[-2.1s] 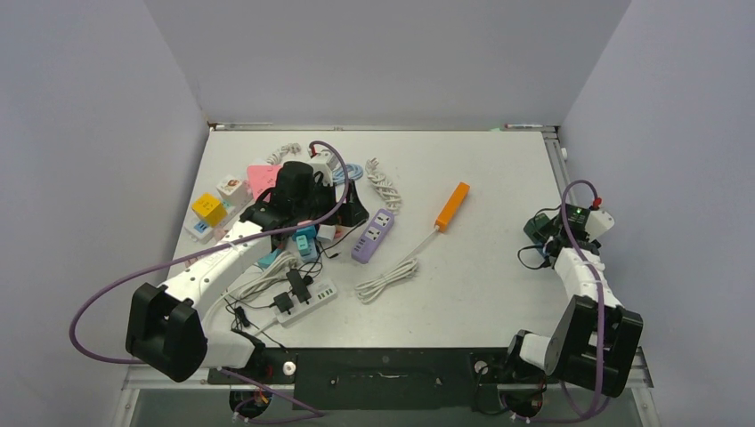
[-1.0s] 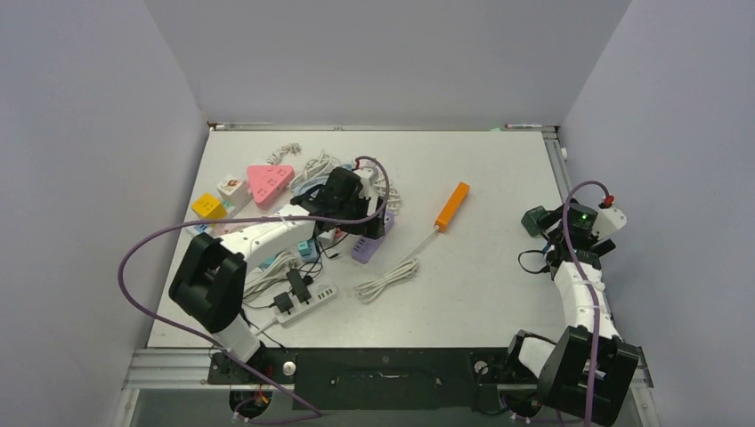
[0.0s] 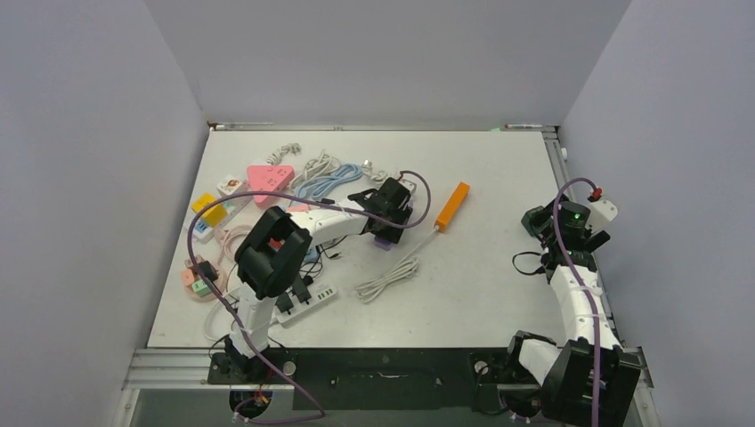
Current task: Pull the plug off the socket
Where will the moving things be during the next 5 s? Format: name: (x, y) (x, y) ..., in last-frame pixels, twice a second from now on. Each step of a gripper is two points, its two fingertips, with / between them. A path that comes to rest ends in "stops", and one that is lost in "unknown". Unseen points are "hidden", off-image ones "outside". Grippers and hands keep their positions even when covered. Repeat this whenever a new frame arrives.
purple power strip: (393, 224) (421, 205) (427, 210) stops
white power strip: (306, 302) (306, 302) (306, 302) (306, 302) (306, 302) (306, 302) (306, 302) hidden hidden (367, 276) hidden
robot's left gripper: (385, 231)/(397, 237) (413, 212)/(423, 219) (414, 196)/(439, 210) (344, 167)/(377, 174) (257, 217)/(290, 211) (239, 213)/(273, 204) (239, 212)/(273, 203) (240, 212)/(273, 203) (242, 213)/(276, 204) (280, 218)/(312, 218) (320, 259)/(350, 265)
robot's right gripper: (546, 218)/(570, 242) (543, 216)/(568, 239) (541, 216)/(566, 239) (508, 207)/(536, 222) (361, 242)/(388, 229) (290, 297)/(318, 276) (290, 293)/(313, 278) (292, 291)/(305, 282) (296, 291)/(304, 284) (348, 271)/(357, 266) (371, 260)/(380, 255)

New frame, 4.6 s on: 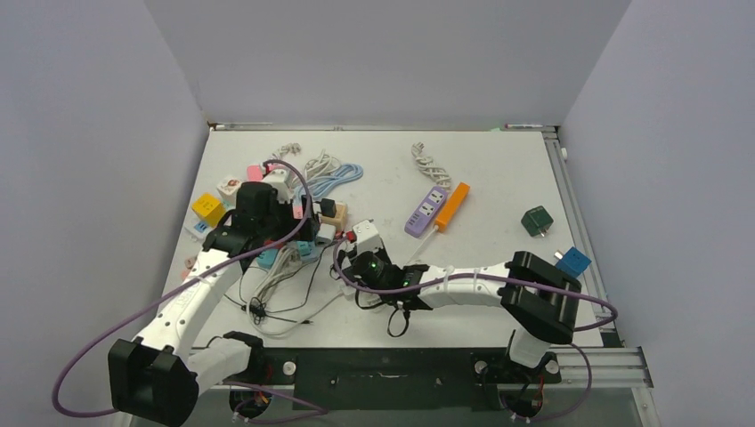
robot's left gripper: (288, 225)/(319, 227) (326, 268)/(354, 274) (346, 264)/(365, 271) (353, 264)/(367, 270) (362, 267)/(369, 270) (364, 265)/(370, 269) (364, 265)/(371, 268) (367, 268)/(373, 271) stops
robot's right gripper: (359, 266)/(368, 262) (371, 261)/(379, 256) (370, 262)/(377, 256) (370, 261)/(377, 256) (370, 261)/(377, 256) (372, 259)/(379, 254) (374, 257)/(382, 253) (375, 265)/(384, 261) (377, 262)/(386, 258) (379, 258)/(388, 255) (380, 266)/(388, 262)

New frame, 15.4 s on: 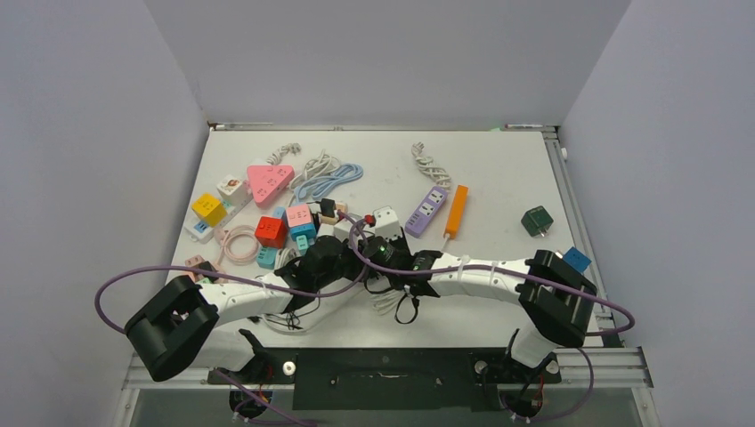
robot's left gripper: (371, 261)/(377, 264) (370, 260)/(376, 263) (370, 260)/(376, 263) (369, 260)/(375, 262) (366, 259)/(372, 261) (359, 257)/(366, 258) stops
robot's right gripper: (381, 256)/(390, 253) (382, 252)/(391, 250) (381, 255)/(390, 252) (379, 246)/(388, 243) (396, 225)/(406, 223) (462, 178)/(473, 179) (490, 112)/(503, 115) (547, 92)/(561, 96) (555, 147)/(566, 151) (536, 212)/(545, 217) (529, 222)/(539, 229)

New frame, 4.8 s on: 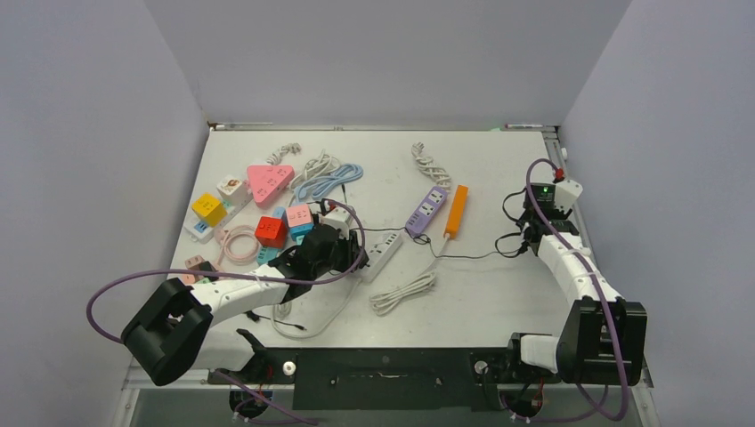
robot's left gripper: (356, 253)/(362, 255) (356, 253)/(362, 255) (356, 254)/(362, 255) (338, 247)/(359, 252) (292, 227)/(321, 225) (276, 226)/(307, 223) (279, 226)/(310, 225) (298, 230)/(328, 235) (317, 240)/(345, 249) (323, 245)/(350, 254) (328, 248)/(355, 253)
robot's right gripper: (532, 224)/(540, 229) (522, 222)/(545, 237) (477, 200)/(511, 208) (388, 230)/(412, 215) (344, 253)/(362, 233) (343, 248)/(344, 247) (424, 188)/(424, 188) (552, 178)/(552, 178) (536, 212)/(538, 213) (522, 207)/(554, 223) (451, 194)/(483, 195)

